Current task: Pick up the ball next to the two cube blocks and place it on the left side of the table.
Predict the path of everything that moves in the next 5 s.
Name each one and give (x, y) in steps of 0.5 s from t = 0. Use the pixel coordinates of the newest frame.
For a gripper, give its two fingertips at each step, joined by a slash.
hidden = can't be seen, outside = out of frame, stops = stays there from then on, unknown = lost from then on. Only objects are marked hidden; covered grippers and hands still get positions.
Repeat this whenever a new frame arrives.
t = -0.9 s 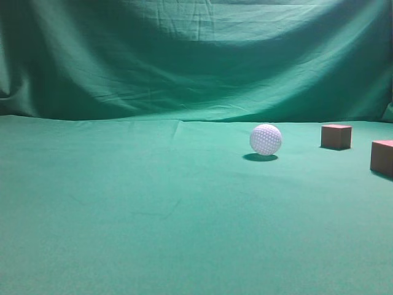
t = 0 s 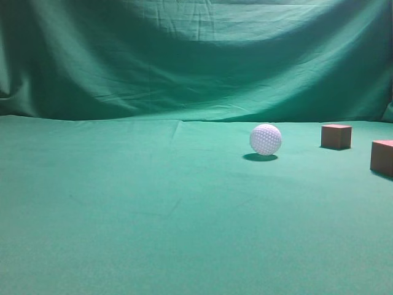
white golf ball: (266, 140) (266, 140) (266, 140) (266, 140) (266, 140) (247, 132) (152, 97) (58, 62) (11, 122) (11, 133) (11, 133)
black robot gripper: outside outside outside outside outside (229, 124)/(266, 125) (135, 93)/(170, 95) (41, 63)/(75, 64) (3, 121)/(28, 123) (0, 107)/(32, 112) outside

